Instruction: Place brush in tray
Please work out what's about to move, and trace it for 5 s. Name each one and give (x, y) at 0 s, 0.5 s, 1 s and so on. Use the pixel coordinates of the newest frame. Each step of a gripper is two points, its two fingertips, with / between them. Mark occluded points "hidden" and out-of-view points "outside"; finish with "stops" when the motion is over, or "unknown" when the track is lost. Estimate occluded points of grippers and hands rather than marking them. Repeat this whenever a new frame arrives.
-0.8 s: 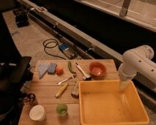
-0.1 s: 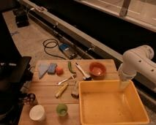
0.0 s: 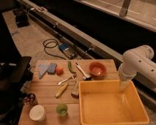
robot's right gripper: (121, 89)/(117, 74) (121, 89)/(117, 74) (121, 89)/(117, 74) (120, 87)/(115, 72) (110, 81)/(100, 68) (111, 81)/(101, 68) (112, 73)/(104, 61) (102, 67)/(96, 55) (91, 69)/(90, 57) (90, 70)/(89, 58) (85, 73)/(85, 63)

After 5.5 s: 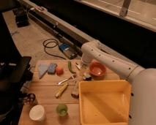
white dish brush: (83, 72) (83, 72) (83, 72) (82, 73) (81, 74) (80, 67) (87, 67) (99, 73) (110, 82) (111, 91) (106, 94)
green chili pepper: (71, 68) (71, 68) (71, 68) (69, 68) (67, 68) stops
robot's right gripper: (81, 75)/(83, 65) (79, 76)/(81, 66) (80, 77)/(83, 67) (81, 77)/(83, 71) (82, 76)/(83, 75) (82, 69)/(82, 68) (87, 61)/(87, 60) (103, 67)/(103, 66) (113, 81)/(113, 80) (116, 94)/(115, 92) (110, 101)/(107, 89)

